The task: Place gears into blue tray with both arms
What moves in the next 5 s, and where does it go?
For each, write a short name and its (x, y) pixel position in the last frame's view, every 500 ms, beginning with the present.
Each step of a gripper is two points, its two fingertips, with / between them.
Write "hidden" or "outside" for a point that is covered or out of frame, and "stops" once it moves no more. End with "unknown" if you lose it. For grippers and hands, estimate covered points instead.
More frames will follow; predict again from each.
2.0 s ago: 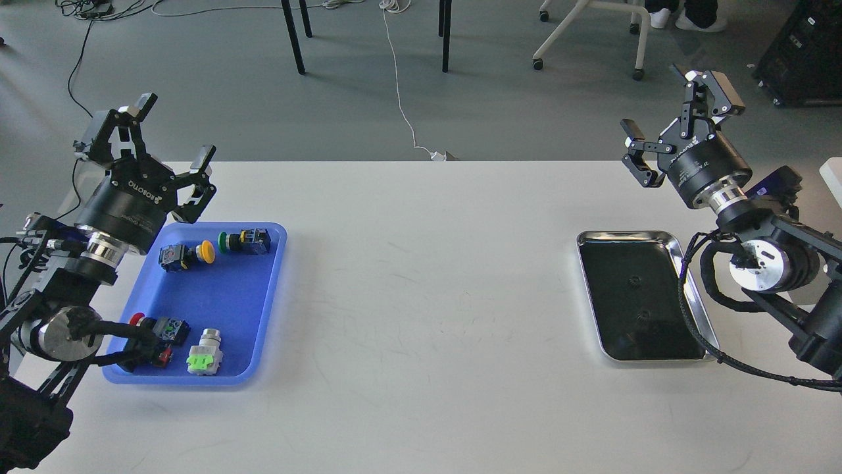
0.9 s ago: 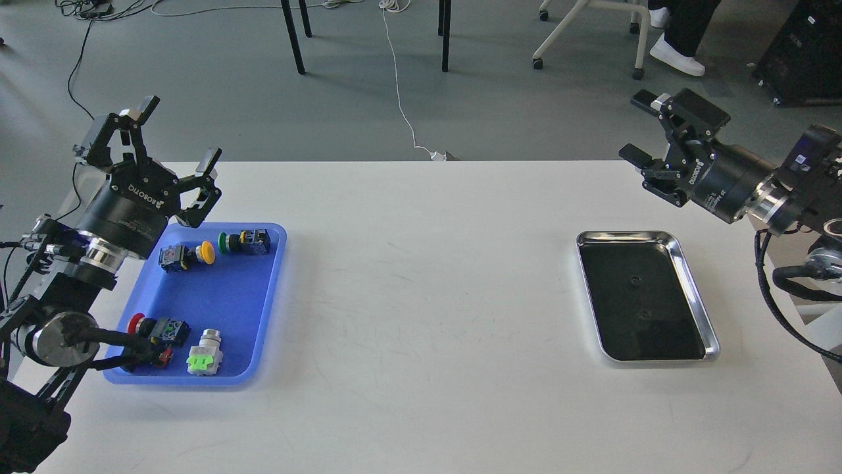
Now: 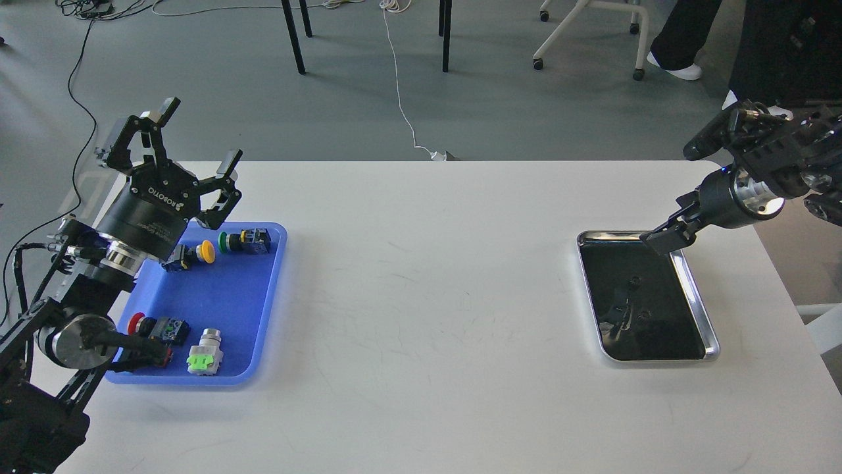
small black gear: (635, 280) (635, 280) (635, 280) (635, 280) (635, 280) (635, 280) (635, 280) (633, 280) (632, 273) (538, 234) (447, 270)
robot's right gripper: (647, 241)/(680, 208) (636, 276)/(662, 245) (634, 286)/(658, 259) (631, 296)/(653, 272) (622, 296)/(644, 273) (618, 291)/(640, 269) (622, 291)/(639, 274) (627, 288)/(635, 280) (627, 278)/(633, 272) (534, 232)/(540, 225) (446, 268)/(451, 260)

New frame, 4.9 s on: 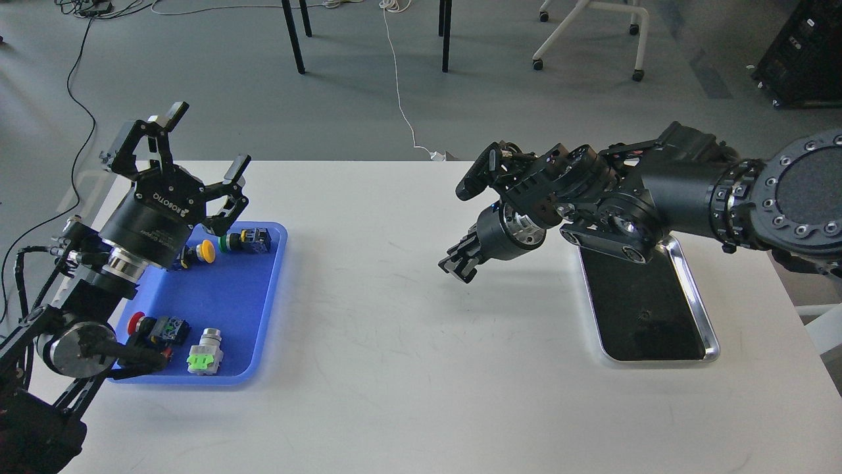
small black gear: (449, 265) (438, 293) (429, 316) (429, 320) (429, 323) (429, 323) (429, 323) hidden hidden (429, 323) (429, 317)
robot's left gripper: (184, 108)/(243, 155) (183, 111)/(242, 159) (186, 118)/(243, 165) (192, 122)/(248, 169) (191, 120)/(247, 167) (231, 131)/(267, 177) (398, 218)/(378, 223) (476, 310)/(450, 267) (459, 321)/(436, 283) (444, 332)/(422, 298) (435, 328)/(425, 313)
robot's right gripper: (447, 267)/(452, 260) (431, 281)/(438, 275) (424, 317)/(433, 309) (421, 322)/(439, 306) (365, 273)/(403, 261) (512, 119)/(507, 168) (665, 161)/(623, 204) (678, 171)/(636, 213) (688, 168)/(646, 211) (694, 168)/(651, 212) (700, 169)/(657, 212)

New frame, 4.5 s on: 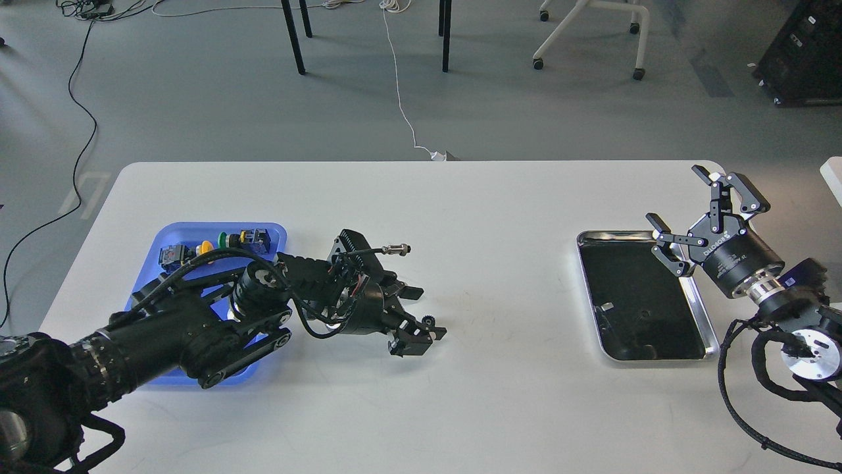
small black gear: (429, 323) (429, 317) (429, 311) (420, 295) (305, 257) (225, 277) (197, 290) stops
robot's left gripper: (444, 332)/(422, 298) (435, 328)/(425, 314) (434, 324)/(430, 319) (429, 297)/(425, 291) (300, 251)/(296, 246) (208, 277)/(202, 272) (210, 306)/(178, 276) (260, 240)/(224, 216) (270, 129)/(281, 168) (232, 113)/(269, 160) (233, 115)/(270, 161)
robot's right gripper: (695, 168)/(652, 212) (700, 169)/(657, 212) (700, 169)/(657, 212) (700, 169)/(657, 213) (693, 172)/(650, 216) (677, 174)/(635, 217) (672, 175)/(631, 218) (675, 171)/(634, 215) (641, 172)/(622, 220) (605, 247)/(641, 245) (630, 291)/(657, 256)

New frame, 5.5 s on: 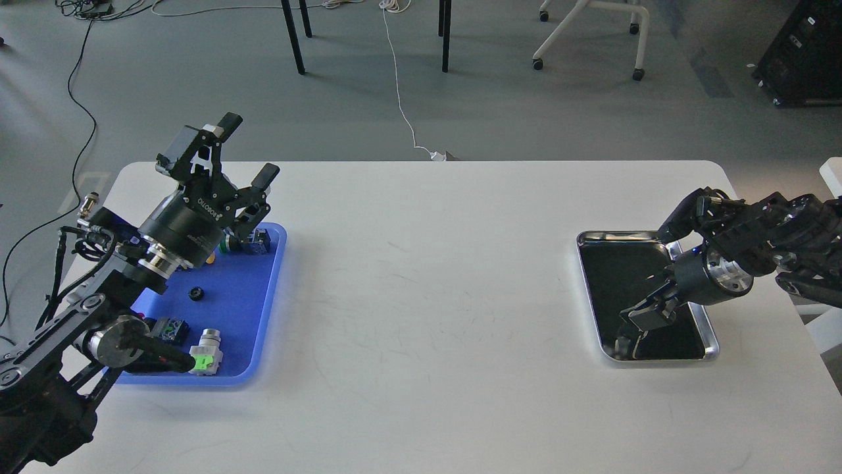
small black gear: hidden (643, 313) (643, 313) (643, 313) (640, 305) (634, 290) (557, 259) (450, 300) (423, 312) stops
robot's left gripper: (234, 119)/(272, 166) (230, 118)/(269, 164) (229, 119)/(268, 165) (231, 118)/(270, 164) (229, 117)/(269, 163) (226, 115)/(267, 161) (228, 115)/(269, 161) (222, 122)/(263, 167) (214, 126)/(256, 171) stops
robot's right gripper: (628, 318)/(651, 288) (631, 324)/(650, 299) (631, 329)/(649, 306) (636, 324)/(651, 306) (641, 322)/(647, 315) (643, 317)/(649, 310) (544, 255)/(550, 248) (430, 306)/(436, 297) (409, 320)/(416, 312) (428, 314)/(437, 305) (425, 324)/(449, 299)

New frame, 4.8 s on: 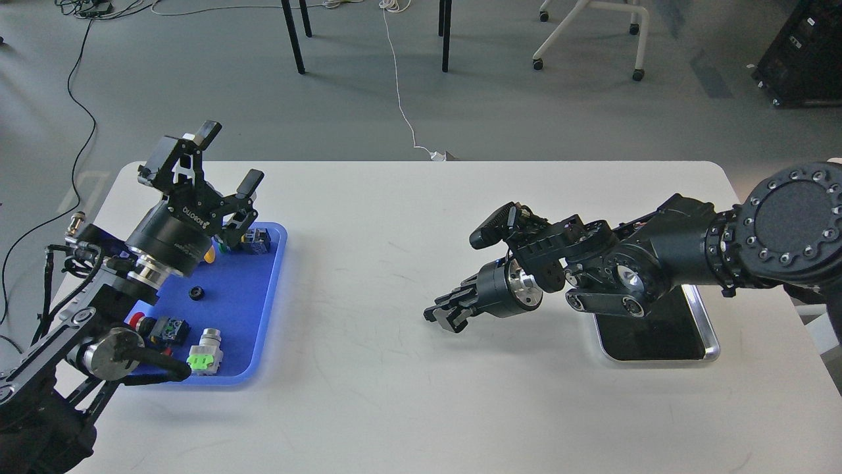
small black gear: (430, 315) (420, 302) (414, 295) (414, 295) (414, 295) hidden (414, 295) (414, 295) (382, 289) (298, 272) (242, 282)
robot's left gripper: (214, 127)/(256, 171) (212, 126)/(254, 170) (210, 116)/(252, 161) (314, 155)/(315, 185) (421, 282)/(393, 246) (437, 303)/(417, 268) (430, 305)/(413, 277) (422, 306)/(409, 286) (419, 300)/(414, 293) (352, 245)/(347, 236) (246, 287)/(239, 277)
robot's right gripper: (428, 320)/(443, 304) (397, 295)/(431, 272) (418, 158)/(444, 189) (614, 122)/(582, 172) (657, 169)/(621, 213) (664, 169)/(628, 213) (665, 168)/(628, 213) (665, 171)/(628, 215) (668, 170)/(632, 215) (656, 170)/(620, 215) (647, 169)/(611, 214)

